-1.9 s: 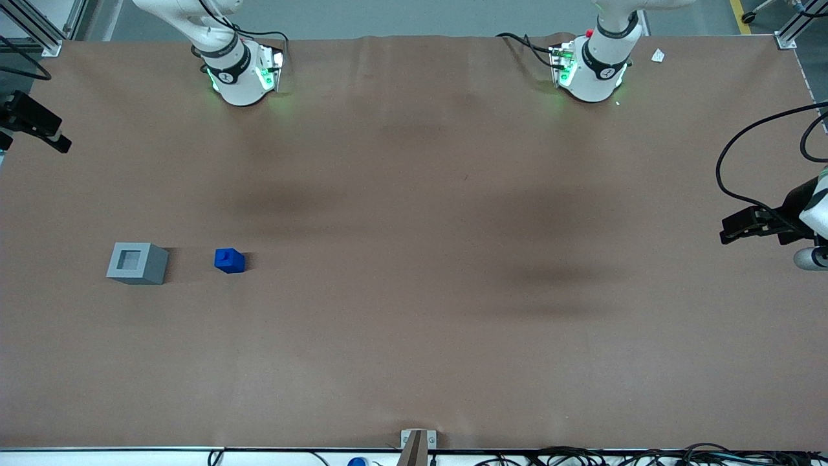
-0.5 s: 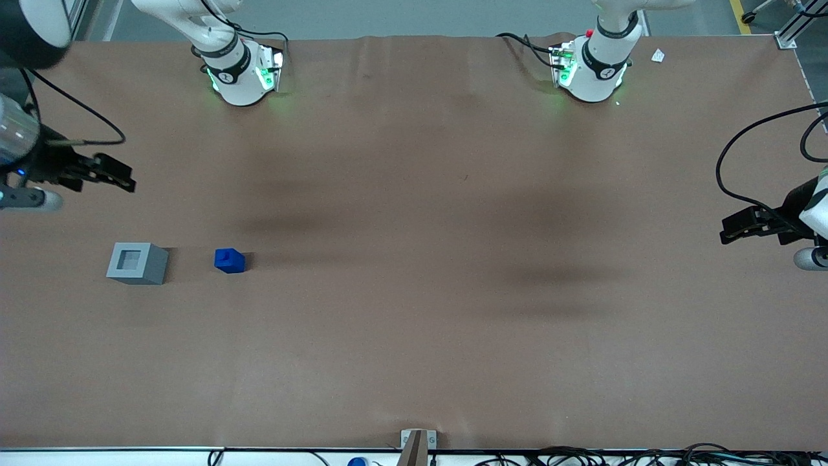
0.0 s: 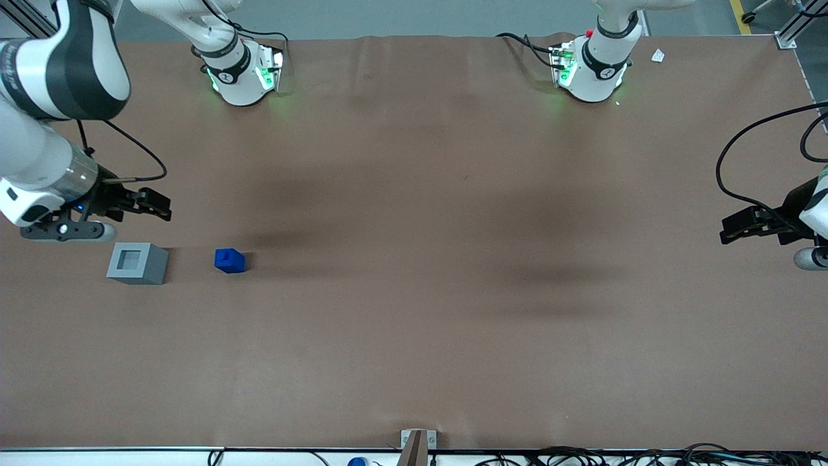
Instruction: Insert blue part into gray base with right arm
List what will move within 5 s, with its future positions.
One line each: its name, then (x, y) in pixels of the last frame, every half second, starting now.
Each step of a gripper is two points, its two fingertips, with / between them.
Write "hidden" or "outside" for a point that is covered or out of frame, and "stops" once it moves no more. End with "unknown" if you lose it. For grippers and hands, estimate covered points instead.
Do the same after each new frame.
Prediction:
gripper: (124, 217)/(168, 216) (166, 246)/(205, 244) (192, 256)/(227, 256) (204, 259)/(238, 259) (207, 257)/(240, 257) (206, 257)/(238, 257) (210, 256)/(239, 256) stops

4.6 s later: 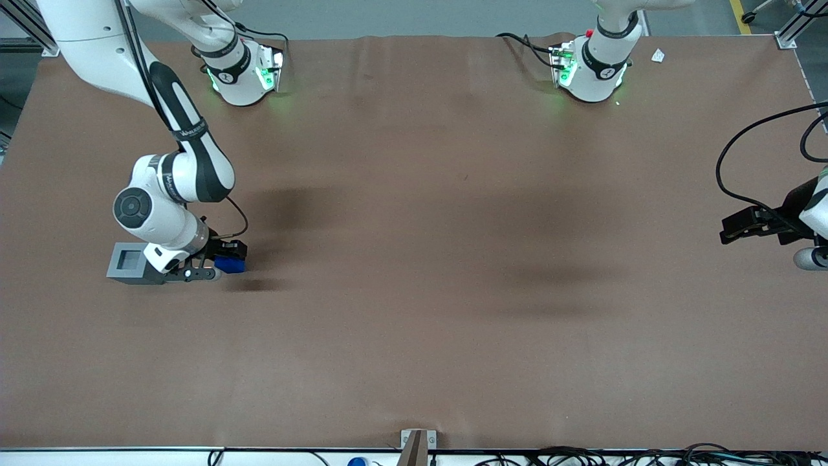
blue part: (230, 260) (228, 263) (227, 265) (186, 265) (141, 262) (112, 255) (103, 253) (110, 254) (113, 253) stops
gripper: (216, 258)/(242, 256) (219, 258)/(239, 257) (217, 262)/(235, 261) (180, 260)/(200, 260) (130, 258)/(149, 259) (99, 249)/(119, 249) (91, 249)/(110, 249) (99, 249)/(118, 249) (103, 247)/(122, 247) stops

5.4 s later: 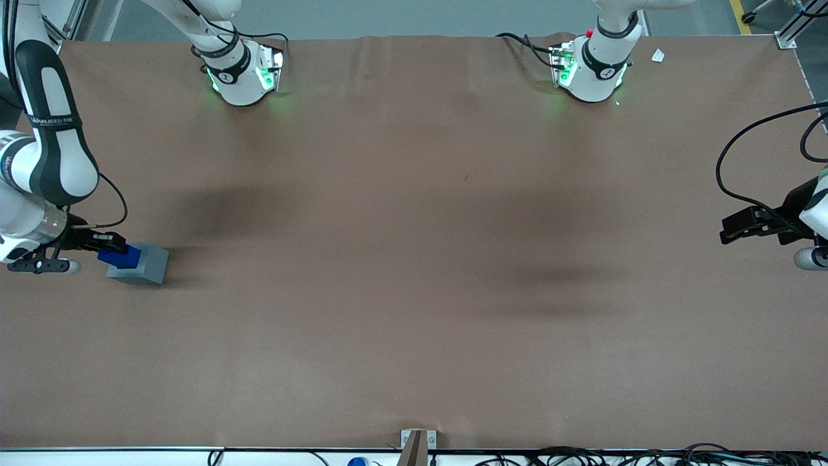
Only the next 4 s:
gripper: (107, 251)/(126, 251) (109, 251)/(128, 251) (111, 251)/(130, 251) (104, 250)/(132, 250) (83, 241)/(119, 240) (89, 223)/(129, 222) (94, 210)/(136, 210) (55, 196)/(103, 195) (28, 175)/(80, 174)

